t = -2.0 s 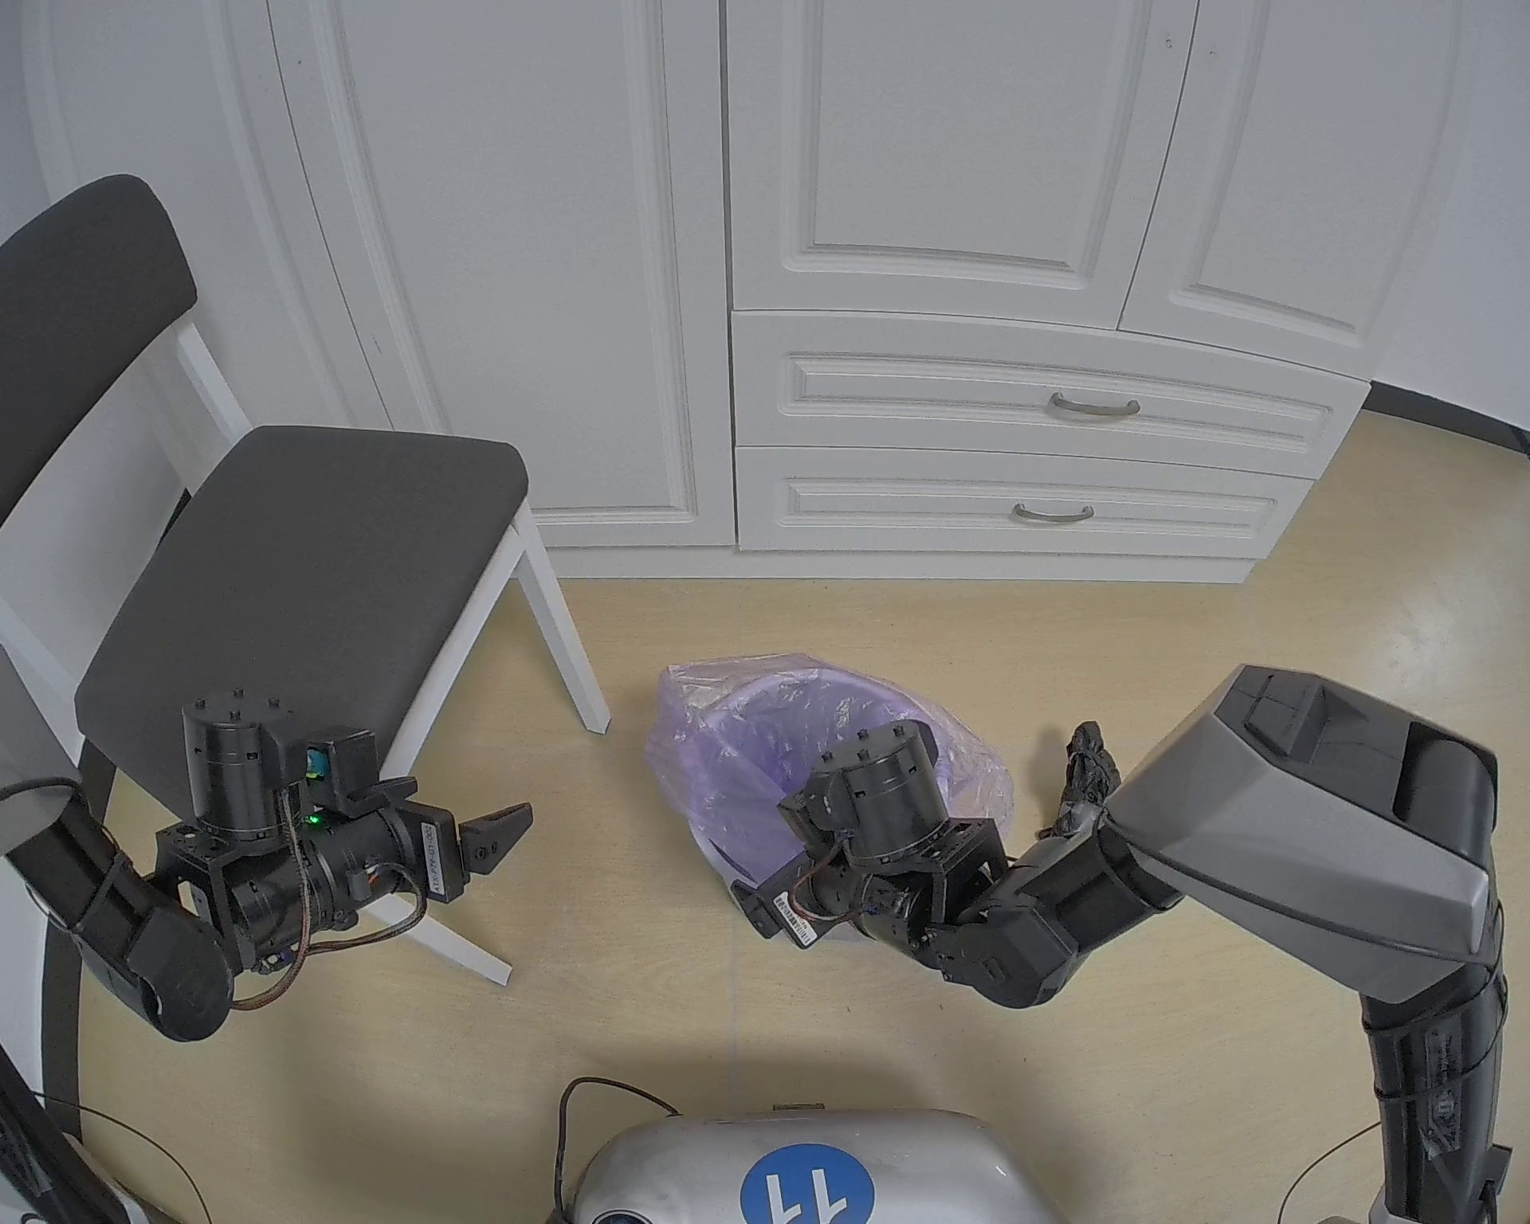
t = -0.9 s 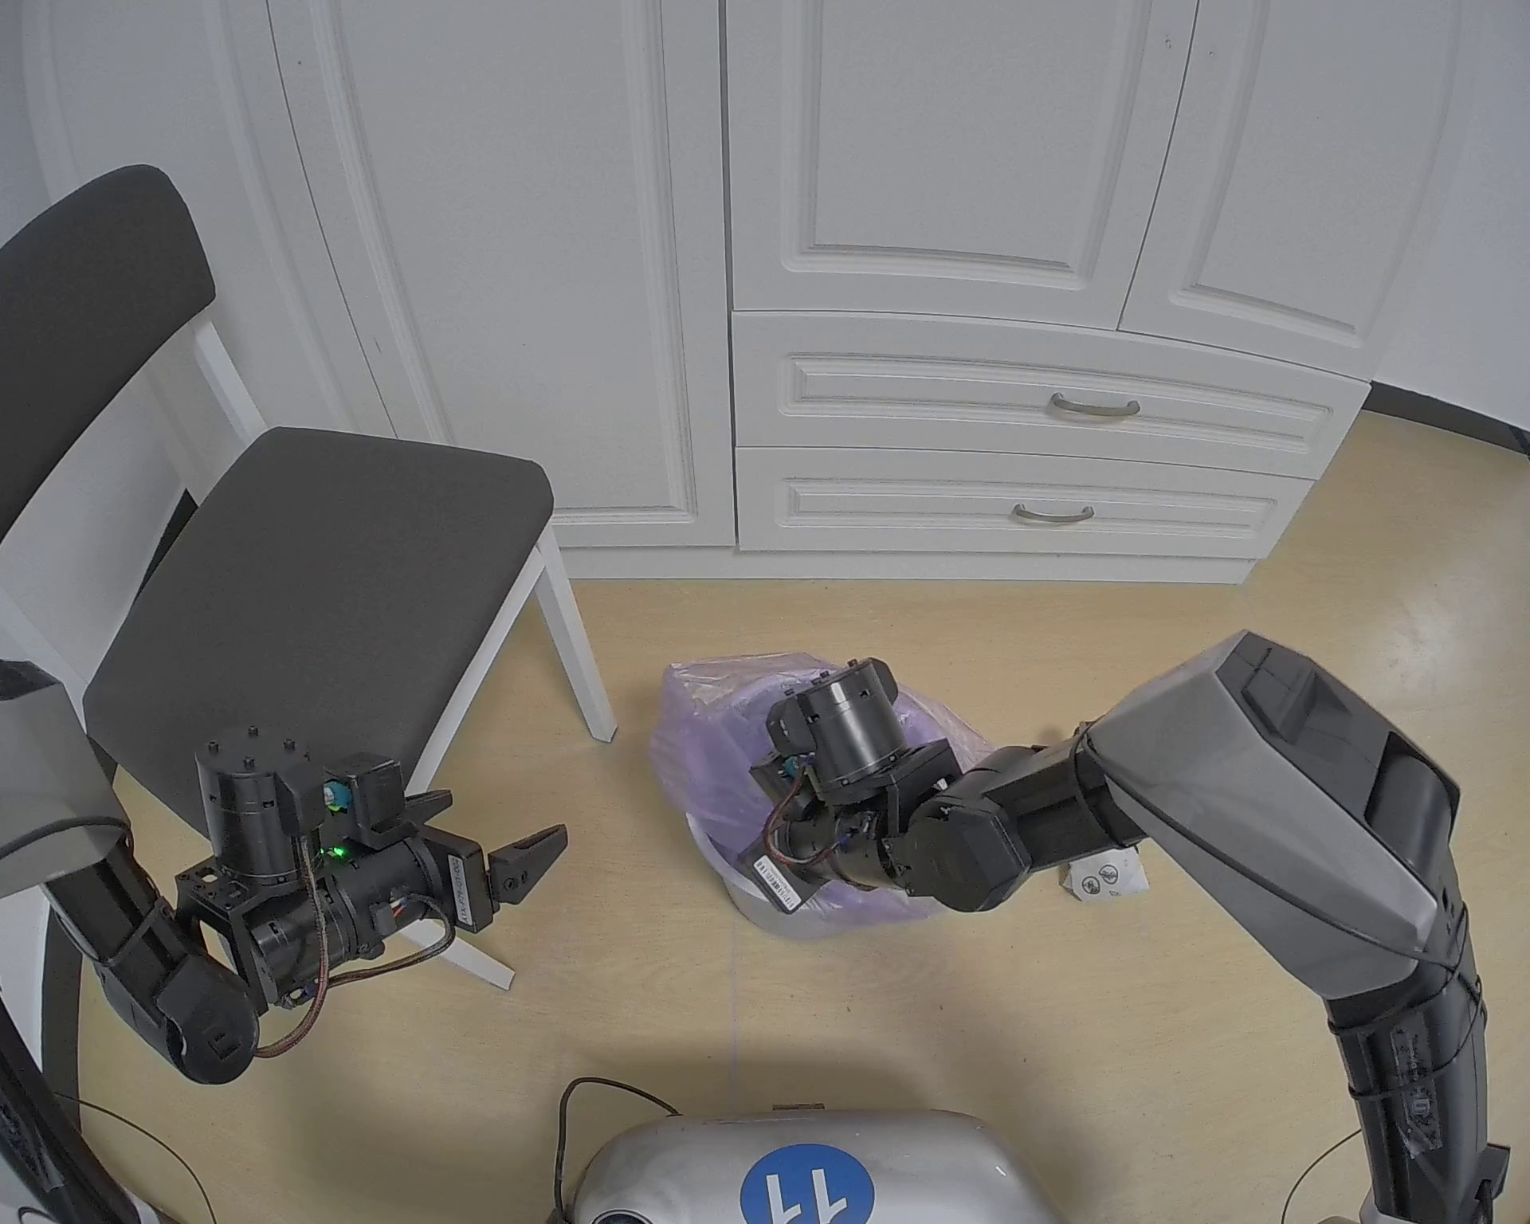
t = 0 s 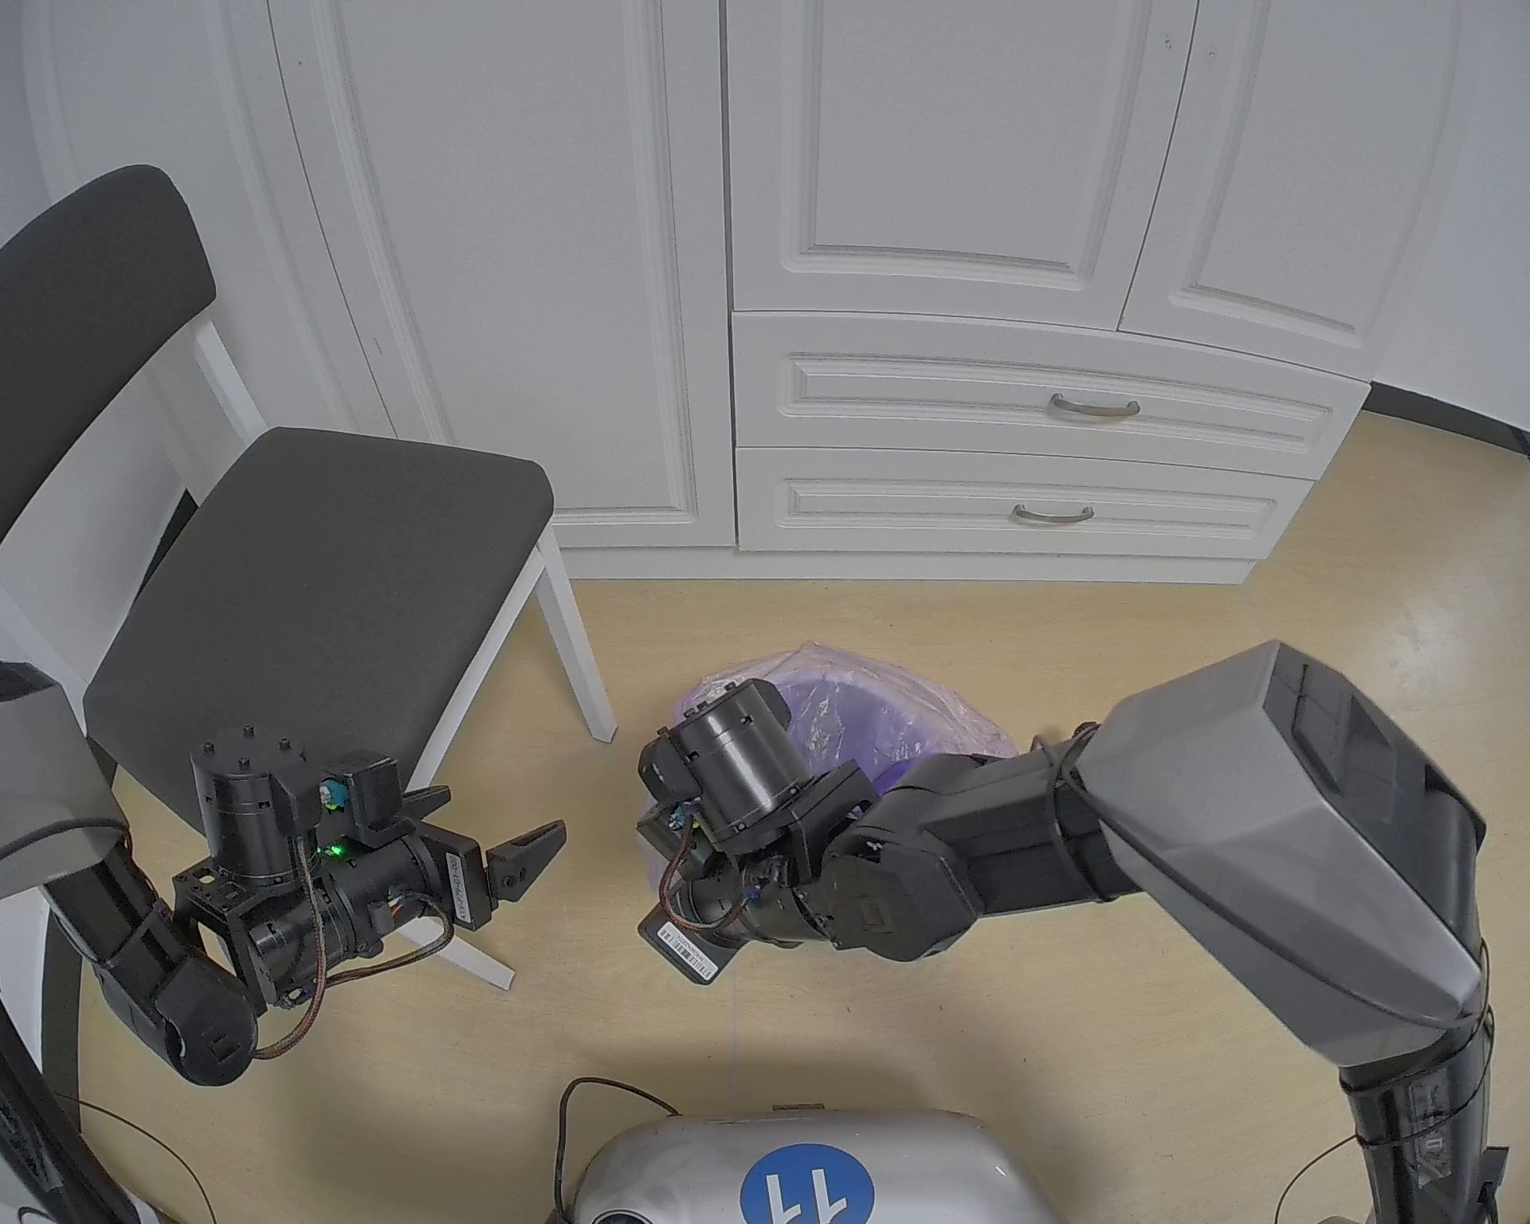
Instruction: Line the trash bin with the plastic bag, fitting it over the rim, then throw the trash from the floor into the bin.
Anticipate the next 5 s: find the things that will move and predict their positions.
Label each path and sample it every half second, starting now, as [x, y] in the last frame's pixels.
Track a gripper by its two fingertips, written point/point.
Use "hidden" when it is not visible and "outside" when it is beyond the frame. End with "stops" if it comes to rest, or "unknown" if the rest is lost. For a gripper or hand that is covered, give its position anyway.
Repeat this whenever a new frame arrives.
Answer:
robot's left gripper: [449, 796]/[559, 828] [450, 796]/[560, 827] [450, 793]/[559, 823] [449, 793]/[558, 824] [450, 793]/[559, 823] [448, 785]/[557, 813] [451, 791]/[559, 820] [459, 796]/[566, 824] [444, 786]/[554, 812] [384, 750]/[499, 759] [425, 765]/[546, 780]
robot's right gripper: [676, 899]/[680, 894] [717, 909]/[721, 904] [648, 919]/[739, 827] [676, 843]/[768, 769] [700, 826]/[705, 823] [620, 858]/[625, 854] [637, 888]/[659, 867] [605, 842]/[713, 765] [760, 811]/[870, 734] [948, 884]/[996, 772] [960, 901]/[1010, 804]

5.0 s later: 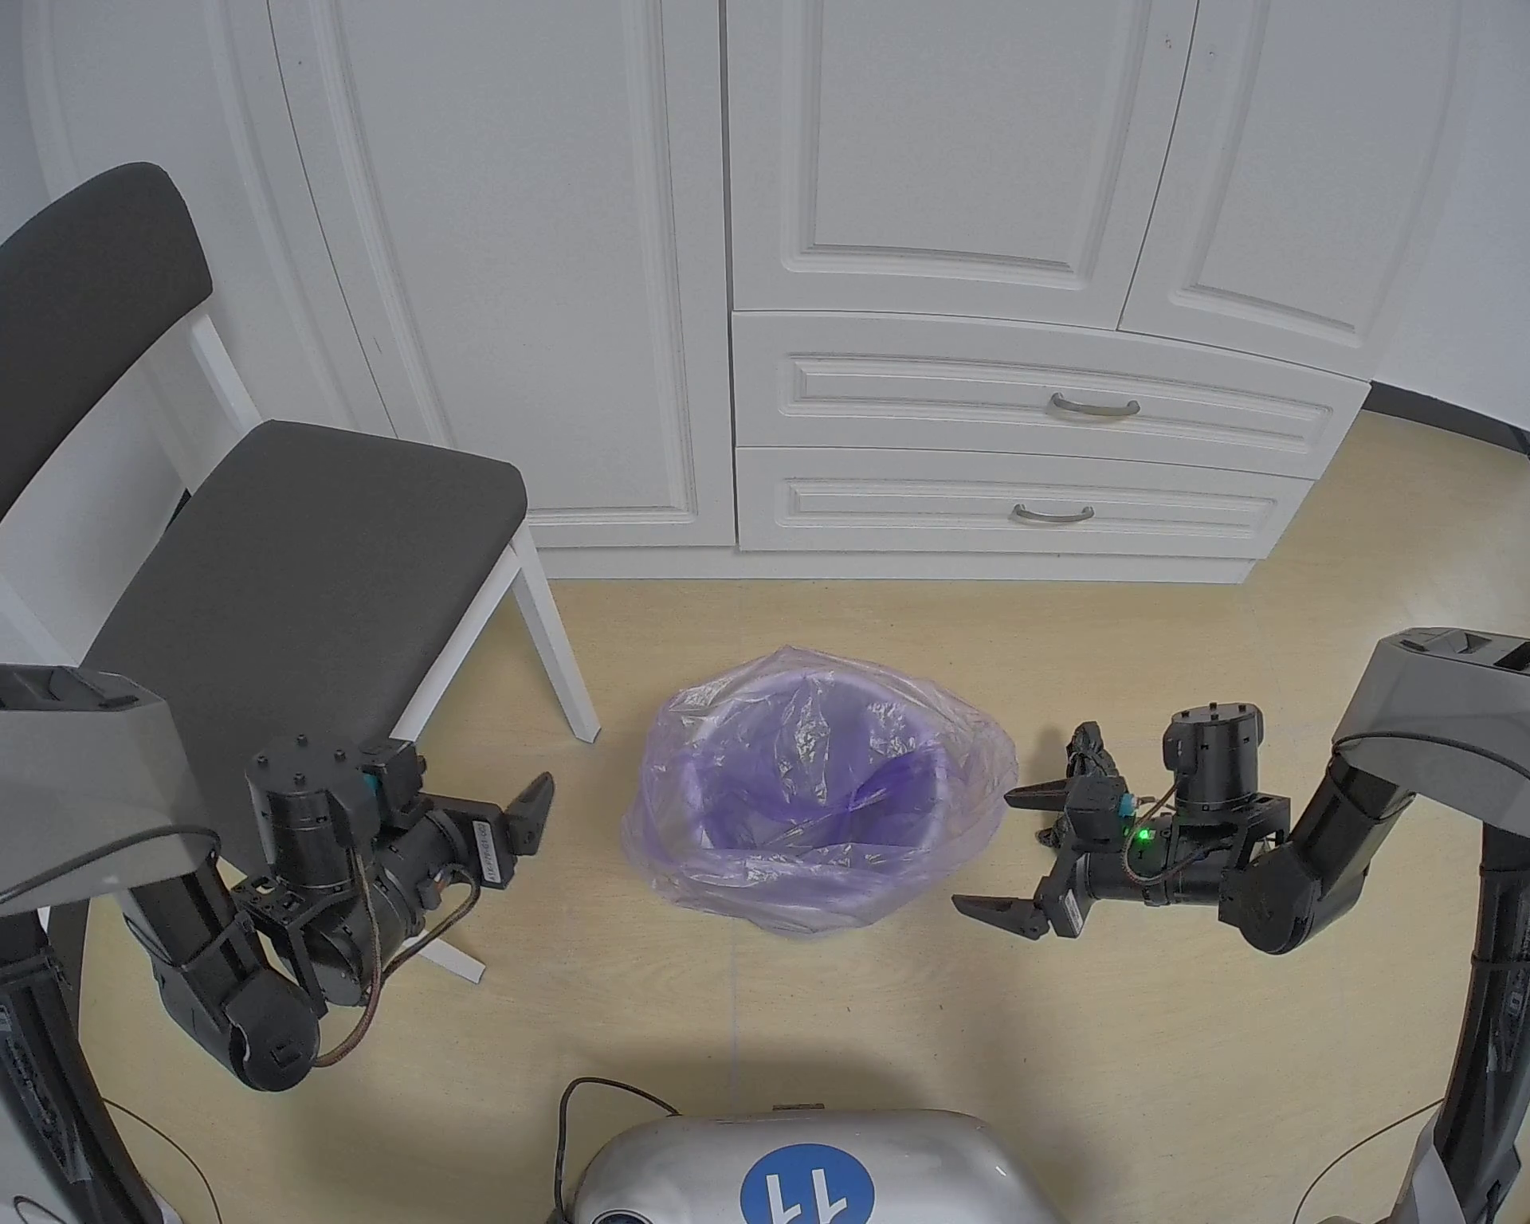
purple plastic bag: [820, 791] [820, 791] [821, 791] [820, 796] [817, 803] [816, 801] [818, 794] [818, 796] [809, 796] [796, 800] [788, 806]
robot's left gripper: [425, 765]/[546, 780] [517, 794]/[641, 822] [576, 804]/[699, 813] [576, 870]/[693, 898] [554, 860]/[652, 910] [563, 821]/[654, 865] [552, 814]/[648, 847] [551, 758]/[654, 789] [572, 721]/[675, 733] [594, 726]/[690, 730] [575, 716]/[671, 711]
robot's right gripper: [960, 901]/[1010, 804] [1007, 769]/[1080, 711] [983, 784]/[1071, 755] [952, 878]/[1035, 830] [947, 904]/[1027, 854] [946, 886]/[1026, 839] [980, 854]/[1057, 805] [1001, 771]/[1082, 737] [942, 761]/[1024, 754] [929, 781]/[1011, 776] [933, 794]/[1013, 789]

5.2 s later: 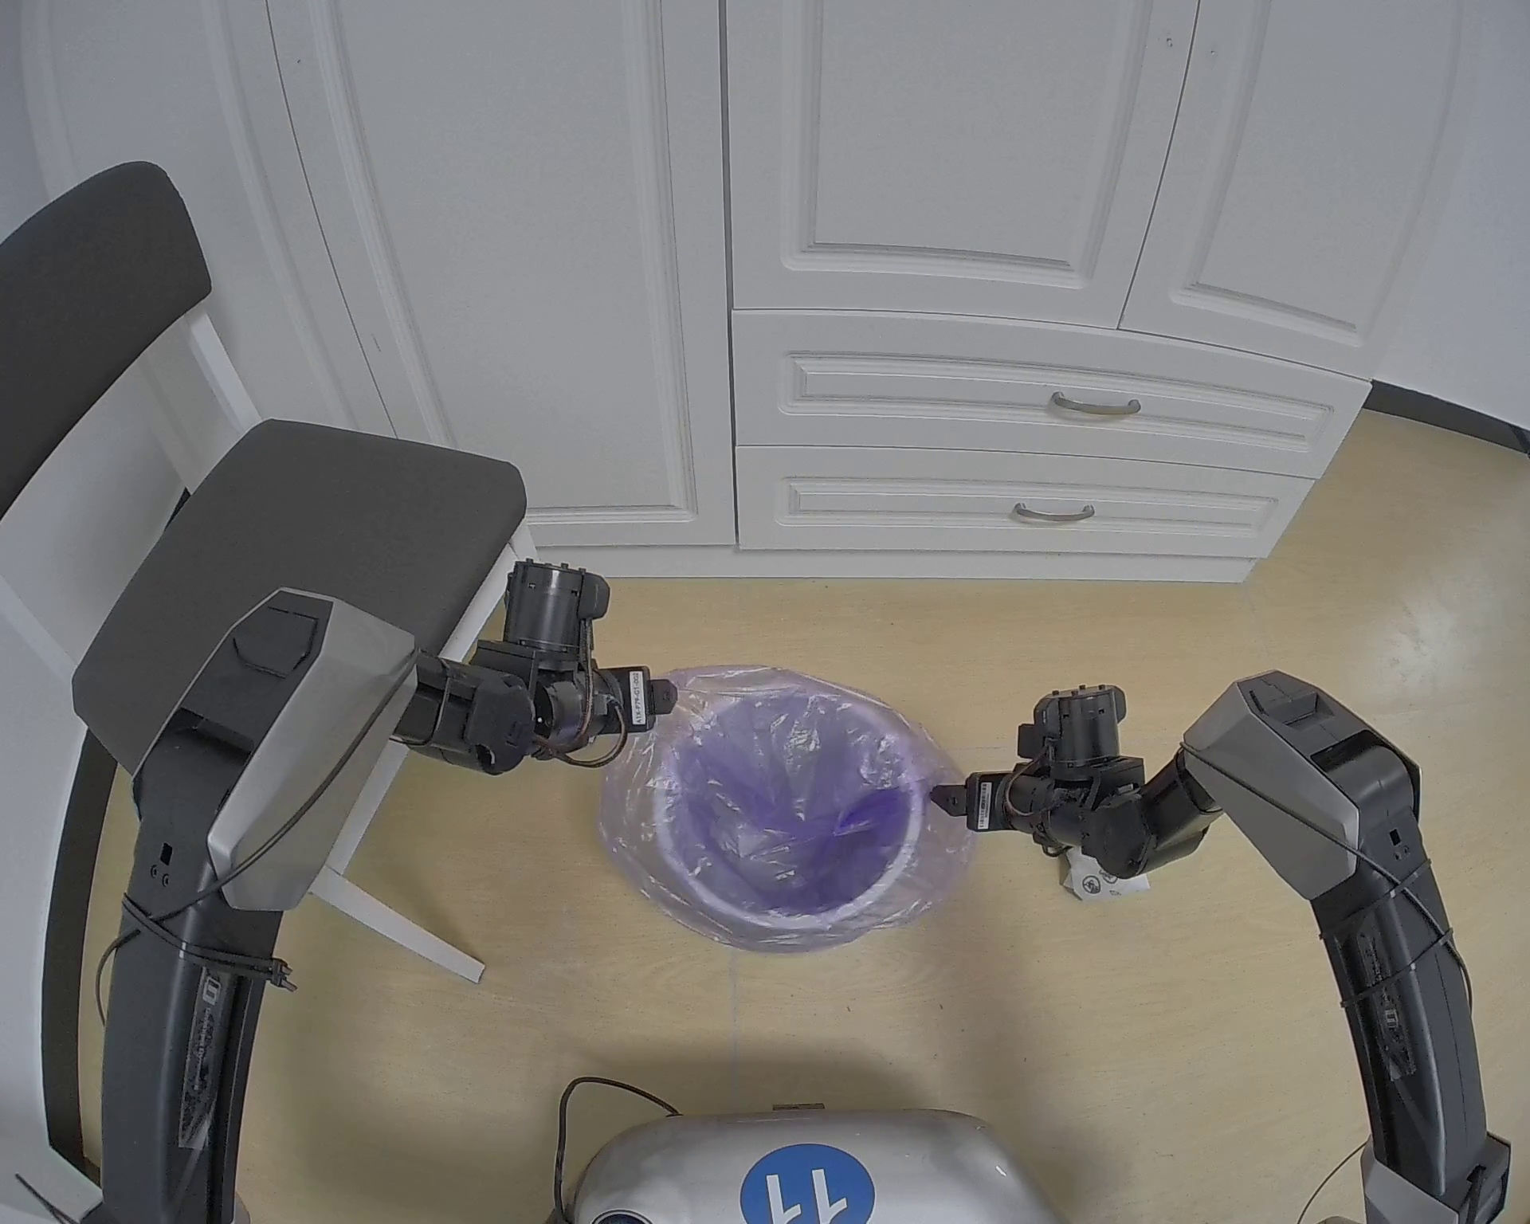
purple plastic bag: [784, 808] [779, 816] [783, 830] [793, 841] [804, 849] [806, 848] [801, 843] stops
robot's left gripper: [571, 698]/[669, 692] [567, 717]/[663, 712] [564, 781]/[655, 782] [561, 752]/[651, 747] [563, 740]/[655, 736] [558, 736]/[653, 733] [529, 774]/[629, 773] [532, 813]/[631, 827] [559, 809]/[652, 823] [562, 820]/[655, 833] [502, 827]/[607, 848]
robot's right gripper: [934, 792]/[1014, 788] [934, 793]/[1013, 789] [927, 816]/[1006, 814] [924, 840]/[1004, 835] [923, 920]/[995, 887] [972, 896]/[1035, 854] [958, 825]/[1030, 798] [923, 810]/[1000, 799] [922, 817]/[999, 811] [927, 788]/[1003, 790] [1017, 732]/[1089, 735]

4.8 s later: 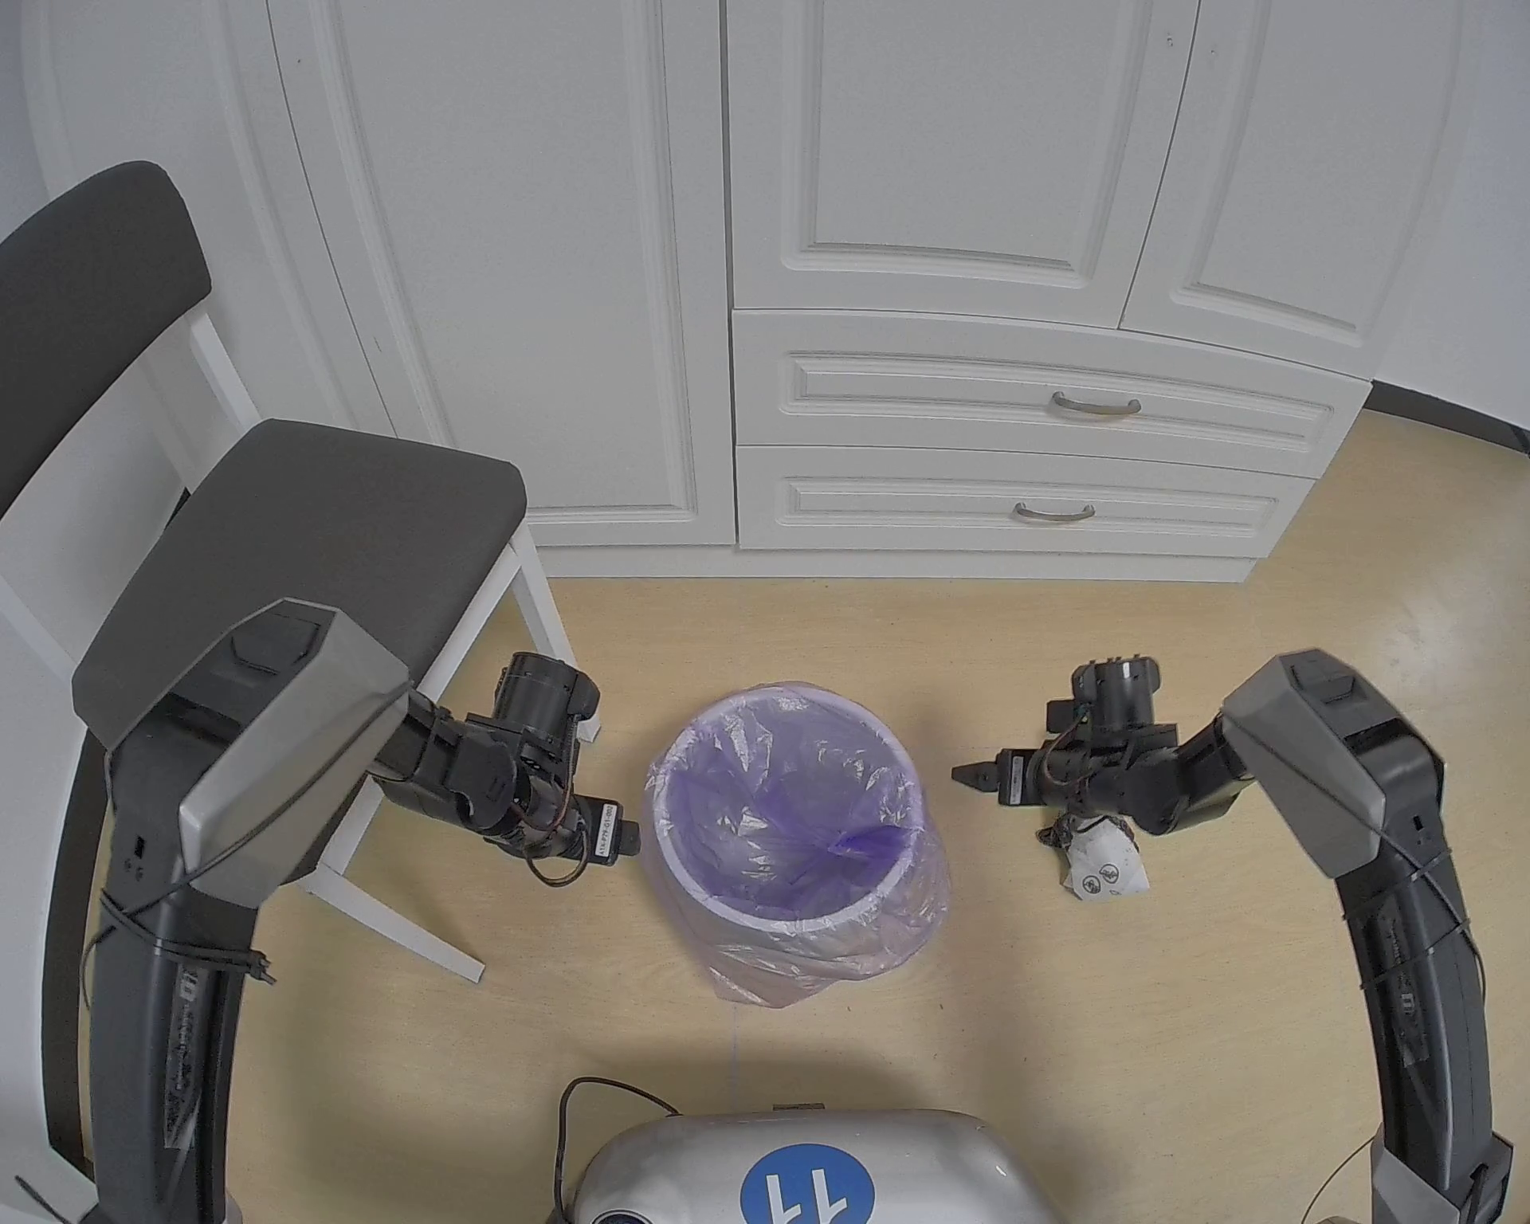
crumpled black and white trash: [1093, 818] [1093, 818] [1093, 818] [1092, 818] [1088, 821] [1079, 827] [1095, 827] [1112, 775] [1123, 649] [1129, 521] [1058, 495]
robot's left gripper: [535, 829]/[634, 846] [484, 806]/[596, 826] [497, 776]/[626, 797] [420, 705]/[559, 717] [280, 645]/[413, 653] [221, 614]/[345, 625] [221, 616]/[346, 629] [219, 611]/[350, 637] [202, 598]/[334, 632] [158, 568]/[285, 606] [122, 542]/[243, 599]
robot's right gripper: [960, 774]/[1034, 774] [1058, 704]/[1129, 711] [1070, 779]/[1140, 778] [1064, 797]/[1133, 794] [1076, 832]/[1107, 830] [1087, 841]/[1091, 841] [1112, 842]/[1116, 841] [1126, 817]/[1131, 816] [1162, 702]/[1166, 700] [1172, 542]/[1177, 539] [1088, 515]/[1095, 510]

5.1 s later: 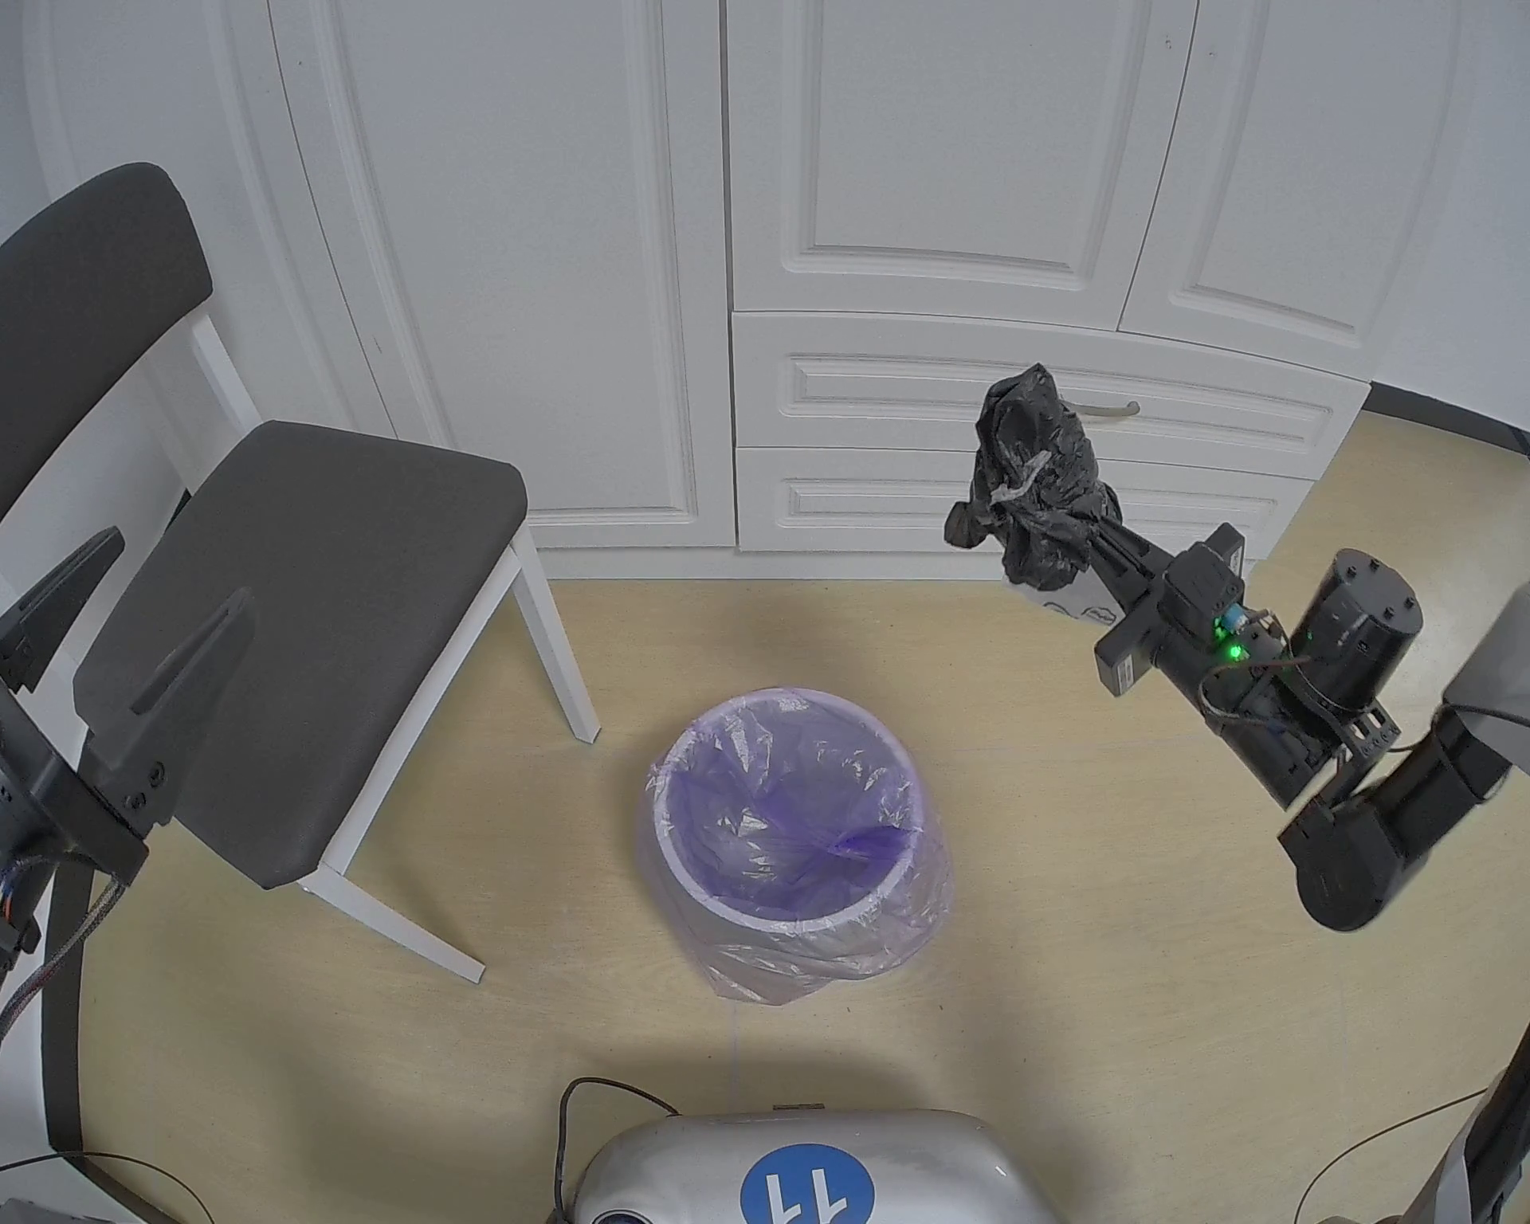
crumpled black and white trash: [1040, 495] [969, 547] [898, 598] [836, 675] [793, 734] [777, 739] [773, 724] [768, 708] [766, 733] [772, 752] [785, 744]
robot's left gripper: [115, 542]/[239, 604] [70, 526]/[190, 589] outside/[114, 578] outside/[104, 614] outside/[115, 617] [7, 554]/[138, 626] stops
robot's right gripper: [1077, 529]/[1084, 523] [1040, 561]/[1047, 555] [938, 578]/[943, 579] [841, 711]/[846, 711] [799, 764]/[804, 763] [790, 774]/[795, 772] [790, 732]/[796, 730] [792, 715]/[798, 714] [779, 778]/[784, 776] [796, 783]/[801, 781] [813, 760]/[818, 758]

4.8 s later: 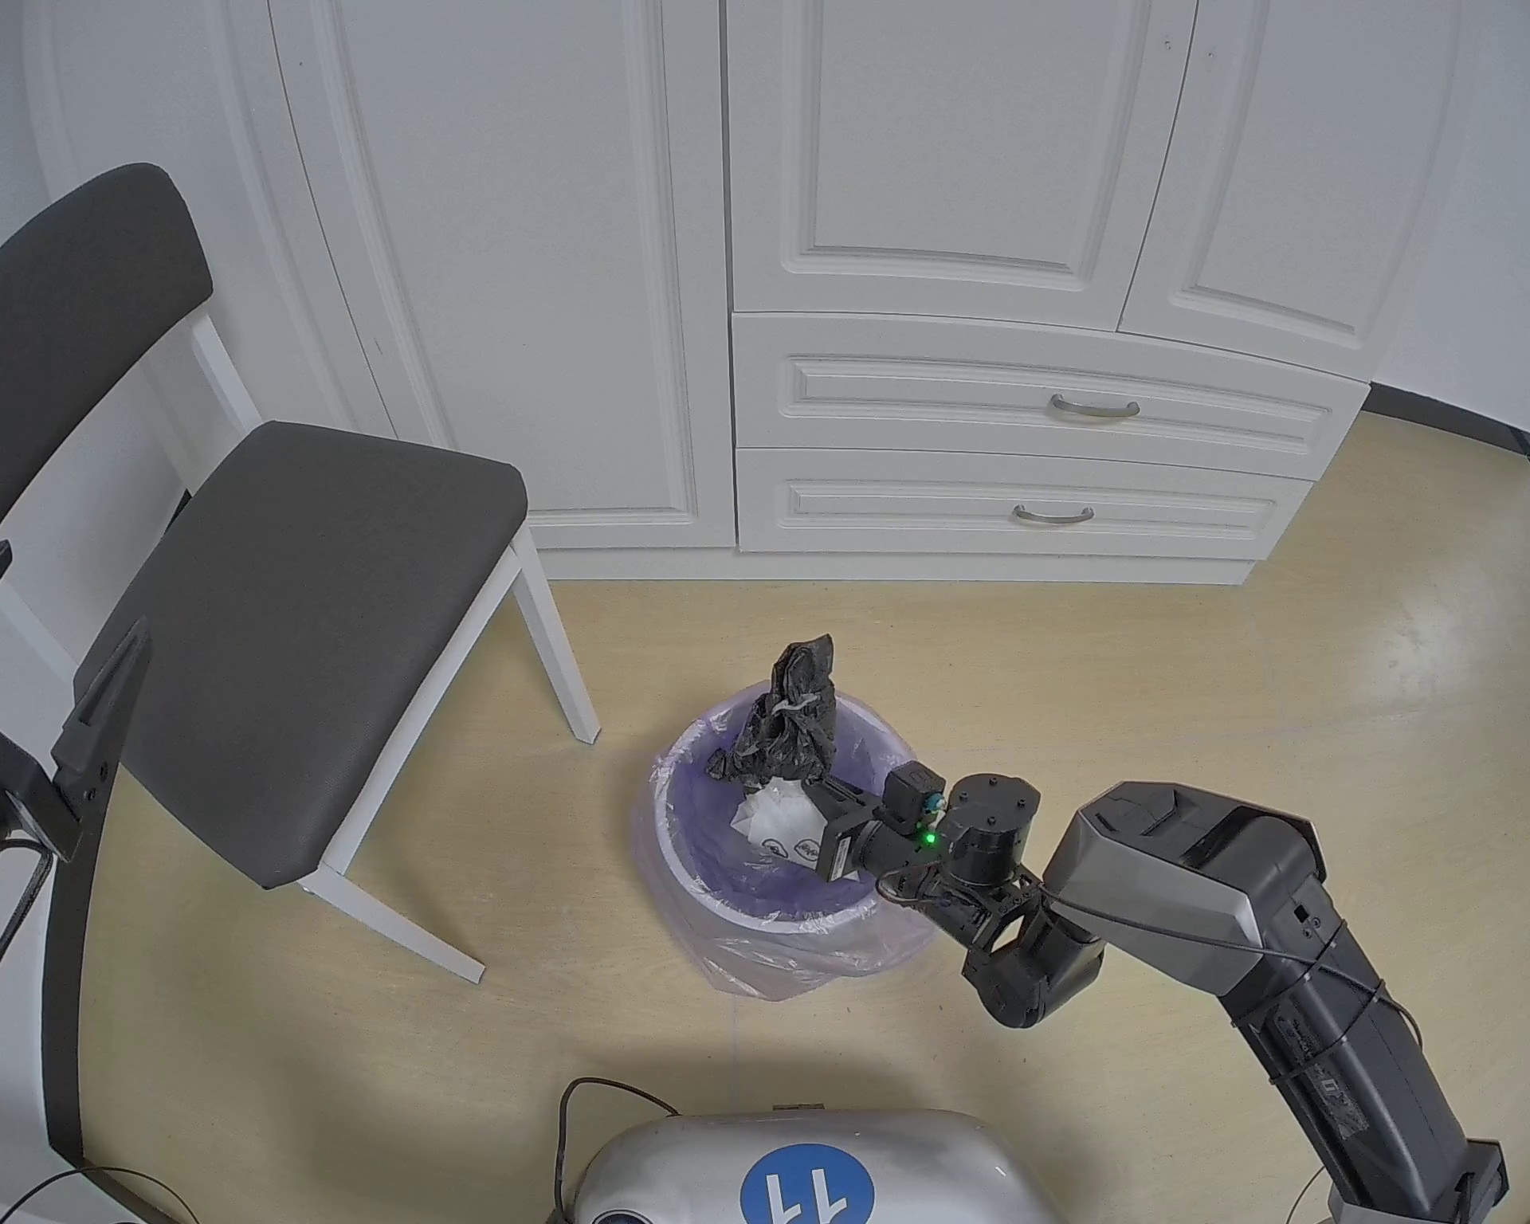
crumpled black and white trash: [782, 751] [789, 734] [777, 756] [765, 777] [758, 810] stops
robot's left gripper: [6, 554]/[138, 628] [8, 556]/[140, 631] [11, 562]/[144, 638] [11, 563]/[145, 639] [11, 564]/[144, 640] [23, 573]/[158, 653] [54, 604]/[192, 693] [65, 629]/[203, 722] [68, 633]/[207, 727] [81, 643]/[220, 738] [66, 629]/[205, 722]
robot's right gripper: [807, 779]/[813, 777] [810, 761]/[816, 759] [797, 783]/[802, 781] [790, 789]/[805, 784] [754, 794]/[837, 769] [778, 741]/[866, 720] [933, 719]/[1012, 692] [977, 783]/[1040, 757] [932, 837]/[989, 805] [901, 807]/[960, 791] [903, 773]/[962, 763]

